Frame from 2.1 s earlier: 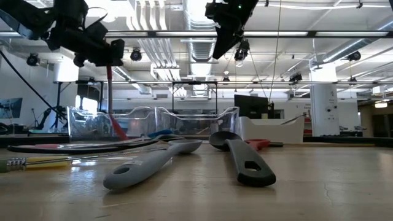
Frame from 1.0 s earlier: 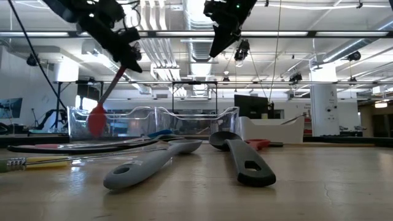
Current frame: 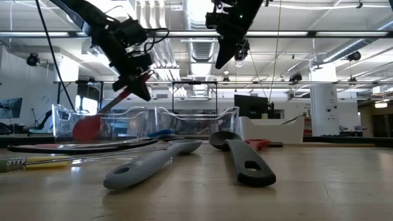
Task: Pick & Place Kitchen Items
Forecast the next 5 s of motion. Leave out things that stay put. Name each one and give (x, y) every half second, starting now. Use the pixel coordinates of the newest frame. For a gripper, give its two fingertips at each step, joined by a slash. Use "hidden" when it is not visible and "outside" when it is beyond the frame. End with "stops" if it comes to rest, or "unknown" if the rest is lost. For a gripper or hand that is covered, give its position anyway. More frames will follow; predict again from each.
red silicone spoon with metal shaft: (109, 109) (122, 120) stops
robot's left gripper: (147, 98)/(147, 99) (141, 102)/(138, 105) (127, 76)/(127, 80) (90, 86)/(89, 88) (59, 99)/(58, 100) (62, 108)/(60, 110) (74, 90)/(74, 91) (97, 65)/(98, 65) (135, 47)/(135, 45) (142, 30)/(140, 28) (140, 32)/(139, 30)
robot's right gripper: (217, 68)/(218, 68) (218, 70)/(219, 70) (218, 70)/(219, 71) (212, 67)/(213, 67) (212, 67)/(213, 67) (212, 67)/(213, 67) (217, 70)/(217, 70) (253, 77)/(253, 77) (280, 67)/(281, 67) (285, 66)/(285, 67) (293, 57)/(292, 59)

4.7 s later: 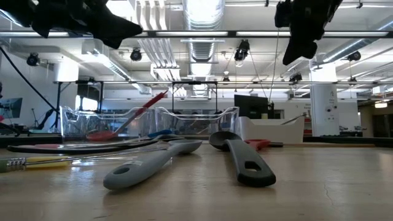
robot's left gripper: (141, 30)/(140, 28) (141, 32)/(140, 30) (136, 41)/(134, 39) (133, 48)/(130, 44) (125, 82)/(114, 78) (105, 61)/(78, 54) (113, 62)/(85, 45) (60, 95)/(36, 75) (69, 137)/(52, 134) (69, 160)/(50, 164) (73, 171)/(62, 175)
robot's right gripper: (284, 62)/(284, 64) (290, 51)/(289, 53) (262, 57)/(261, 59) (271, 49)/(270, 51) (274, 34)/(273, 36) (273, 35)/(272, 37) (272, 35)/(271, 37) (270, 33)/(270, 35) (266, 28)/(265, 30) stops

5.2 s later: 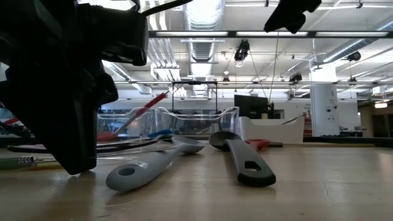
green-handled wire utensil: (71, 158) (64, 106) (131, 13) (161, 10) (191, 8) (218, 5) (224, 4) (241, 12) (262, 42) (276, 83) (282, 106)
robot's left gripper: (73, 169)/(66, 171) (82, 106)/(74, 102) outside outside outside outside outside outside (186, 8)/(187, 2) (179, 19)/(181, 16) (177, 21)/(179, 20)
robot's right gripper: (266, 28)/(265, 30) (266, 29)/(265, 31) (263, 19)/(262, 21) outside outside outside outside outside (270, 52)/(271, 53) (285, 91)/(286, 91) (289, 110)/(290, 110)

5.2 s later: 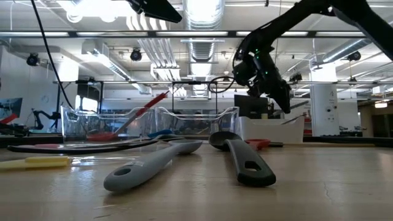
green-handled wire utensil: (282, 110) (281, 119) (281, 123) stops
gray spatula with wooden handle: (313, 145) (313, 145) (313, 145) (313, 145) (313, 145) (313, 145) (313, 145) (313, 145) (313, 145) (313, 145) (306, 125)
robot's left gripper: (177, 21)/(179, 20) (177, 21)/(179, 20) (177, 21)/(179, 20) (176, 23)/(178, 21) (173, 27)/(175, 27) stops
robot's right gripper: (288, 113)/(289, 114) (288, 121)/(288, 121) (285, 114)/(287, 114) (284, 75)/(286, 77) (292, 38)/(292, 45) (303, 85)/(302, 86) (288, 108)/(288, 108) (280, 133)/(278, 133) (289, 140)/(286, 140) (286, 147)/(284, 147) (288, 145)/(287, 146)

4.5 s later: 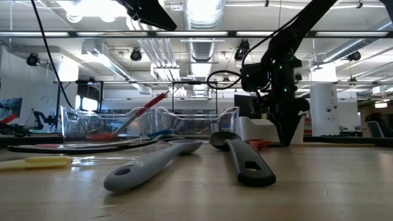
gray spatula with wooden handle: (313, 145) (306, 125) (298, 105) (279, 93) (244, 91) (235, 100) (222, 104) (213, 110) (208, 117) (203, 123) (202, 124)
robot's left gripper: (172, 29)/(174, 28) (172, 29)/(174, 28) (172, 27)/(173, 26) (159, 6)/(161, 4) outside outside outside outside outside outside outside
robot's right gripper: (286, 147)/(284, 147) (288, 145)/(287, 146) (297, 124)/(296, 124) (250, 75)/(249, 76) (225, 91)/(225, 91) (225, 104)/(224, 104) (204, 100)/(204, 99) (201, 116)/(200, 115) (201, 118)/(200, 117) (198, 119)/(196, 114) (204, 83)/(204, 80)

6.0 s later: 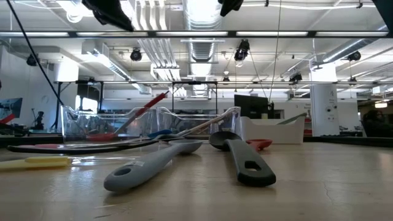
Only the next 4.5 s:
slim black utensil: (111, 145) (111, 145) (111, 145) (111, 145) (111, 145) (111, 145) (111, 145) (140, 102) (170, 58) (200, 15)
robot's left gripper: (132, 31)/(129, 25) (130, 77)/(125, 75) (118, 106)/(110, 108) (104, 122)/(96, 124) (100, 136)/(90, 138) (101, 141)/(90, 142) (98, 147)/(89, 149) (97, 148)/(94, 148) (117, 113)/(116, 113) (202, 15)/(202, 13)
robot's right gripper: (225, 9)/(224, 14) (235, 4)/(235, 8) (263, 19)/(262, 22) (267, 35)/(267, 37) (265, 37)/(264, 39) (264, 37)/(263, 39) (263, 37)/(262, 39) (261, 36)/(260, 37) (274, 31)/(274, 33) (262, 11)/(262, 13)

